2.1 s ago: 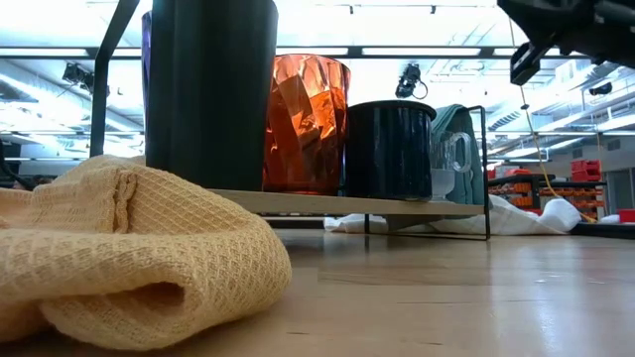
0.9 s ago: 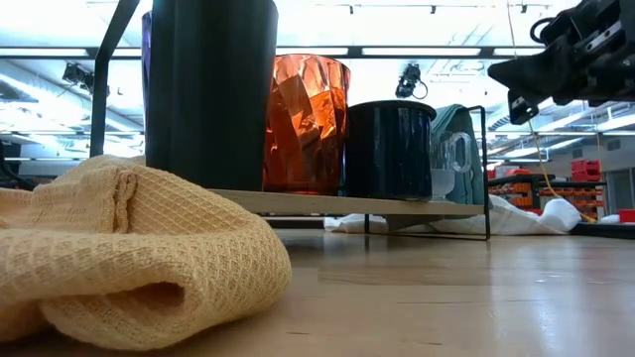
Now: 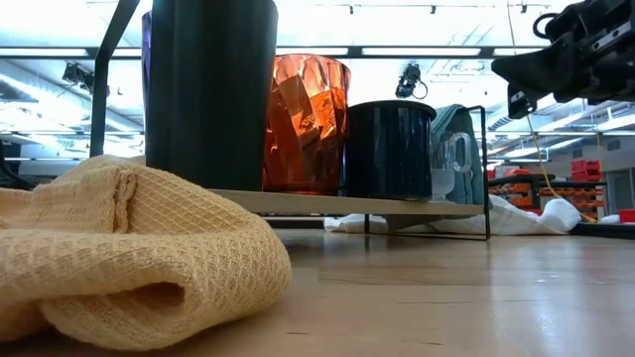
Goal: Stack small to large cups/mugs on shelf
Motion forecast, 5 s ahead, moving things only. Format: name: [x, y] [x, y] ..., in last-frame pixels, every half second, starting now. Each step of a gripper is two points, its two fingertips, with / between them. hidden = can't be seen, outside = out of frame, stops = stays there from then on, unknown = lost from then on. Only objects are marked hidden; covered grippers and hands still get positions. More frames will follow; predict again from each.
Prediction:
robot's right gripper: [490, 69]/[490, 69] [487, 84]/[487, 84] [488, 82]/[486, 84] [489, 80]/[487, 82] [500, 49]/[498, 51] [507, 36]/[505, 38] [507, 36]/[505, 38] [505, 63]/[502, 65] [505, 77]/[503, 79] stops

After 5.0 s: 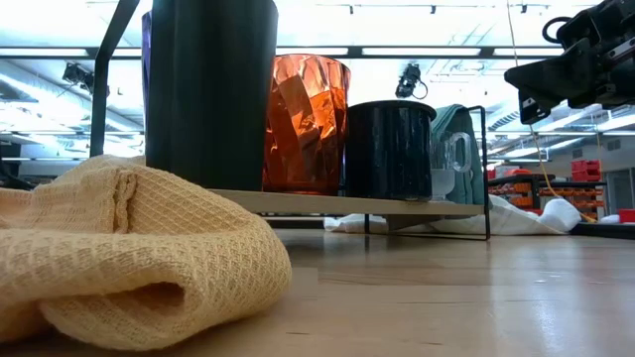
robot's left gripper: outside outside outside outside outside [175, 35]/[175, 34] [176, 58]/[176, 58] [172, 63]/[172, 63] [173, 67]/[171, 65] stops

